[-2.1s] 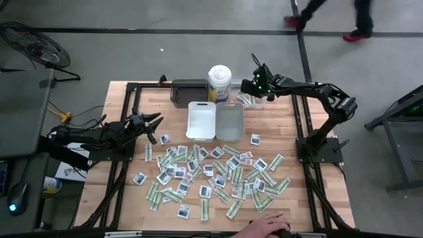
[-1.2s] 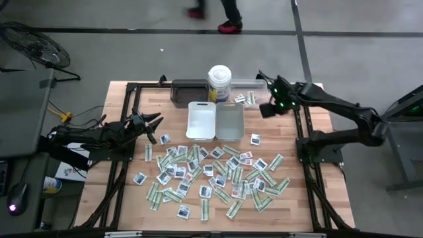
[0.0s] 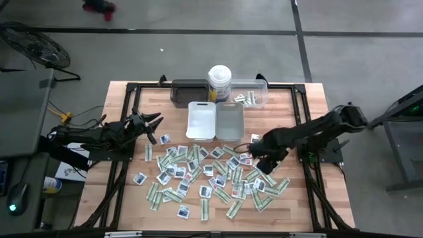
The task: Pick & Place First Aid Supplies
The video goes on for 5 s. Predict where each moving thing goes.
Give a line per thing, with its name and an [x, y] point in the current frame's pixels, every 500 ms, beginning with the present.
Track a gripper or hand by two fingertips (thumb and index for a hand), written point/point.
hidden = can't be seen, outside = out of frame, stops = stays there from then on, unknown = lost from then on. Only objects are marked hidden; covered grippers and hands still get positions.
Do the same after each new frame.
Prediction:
robot's right gripper: [275, 163]/[279, 159] [270, 170]/[277, 164] [271, 172]/[276, 165] [272, 171]/[275, 166] [274, 169]/[275, 168] [274, 169]/[274, 169] [272, 165]/[272, 165] [271, 150]/[271, 150] [264, 120]/[264, 120] [256, 98]/[256, 98] [251, 93]/[251, 93]

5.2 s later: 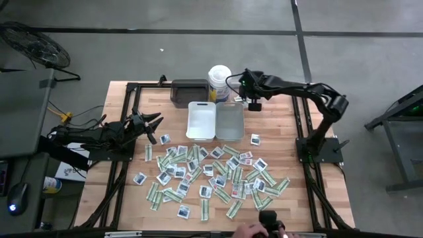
hand on the right: [274, 237]/[281, 228] [271, 237]/[276, 221] [274, 237]/[280, 221] outside outside outside outside outside outside outside outside
robot's right gripper: [251, 93]/[251, 93] [249, 93]/[249, 92] [251, 97]/[251, 91] [260, 107]/[263, 100] [268, 128]/[272, 121] [280, 158]/[284, 152] [275, 181]/[273, 175] [273, 185]/[271, 180] [270, 182]/[268, 177] [268, 177]/[267, 176] [268, 177]/[267, 176]

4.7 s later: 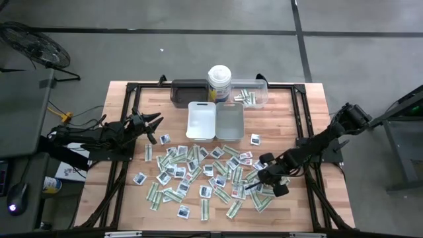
hand on the left: outside outside outside outside outside outside outside outside [266, 204]/[273, 201] [268, 209]/[275, 207] [277, 230]/[284, 227]
robot's right gripper: [268, 177]/[267, 176] [268, 177]/[267, 177] [268, 177]/[268, 177] [269, 176]/[269, 176] [271, 175]/[271, 175] [266, 153]/[266, 153] [257, 113]/[257, 113] [253, 97]/[253, 97] [254, 97]/[254, 97] [253, 98]/[255, 95] [261, 107]/[263, 103]

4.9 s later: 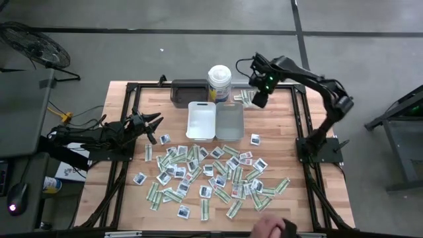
green wrapped bandage: [282, 186] [282, 186] [282, 186] [282, 186] [282, 186] [281, 187] [281, 188] [279, 185] [276, 175] [268, 159] [259, 132]
robot's right gripper: [259, 102]/[260, 99] [272, 133]/[274, 130] [282, 165]/[286, 162] [285, 177]/[289, 175] [284, 181]/[292, 176] [283, 185]/[290, 182] [282, 183]/[286, 181] [283, 181]/[284, 181] [279, 171]/[279, 171] [270, 153]/[270, 153] [260, 129]/[260, 129]

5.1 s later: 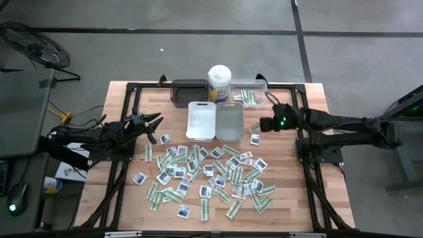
green wrapped bandage: [258, 126] [250, 97] [242, 83] [241, 89] [247, 100] stops
hand on the left: outside outside [278, 237]/[290, 227] [275, 220]/[280, 214] [276, 219]/[281, 216] [286, 229]/[291, 226] [284, 237]/[293, 235] outside outside outside outside
robot's right gripper: [261, 123]/[261, 123] [257, 98]/[257, 98] [250, 83]/[250, 83] [249, 90]/[249, 90] [245, 94]/[250, 93] [245, 95]/[252, 93] [243, 98]/[249, 95] [253, 117]/[260, 113] [261, 129]/[270, 127] [256, 143]/[265, 143] [256, 136]/[263, 135]

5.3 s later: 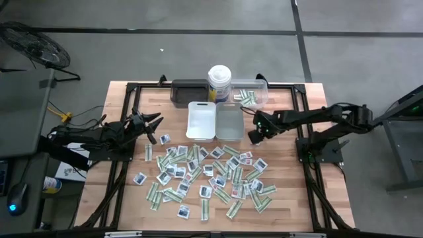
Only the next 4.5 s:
square alcohol wipe packet: [255, 139] hidden hidden [258, 134] [246, 123] [235, 113] [235, 113] [233, 121] stops
robot's right gripper: [255, 139]/[262, 136] [260, 138]/[262, 136] [260, 138]/[260, 138] [261, 135]/[261, 135] [249, 117]/[250, 117] [239, 109]/[239, 109] [238, 112]/[238, 112] [234, 117]/[237, 115] [258, 137]/[261, 131] [265, 157]/[268, 152]

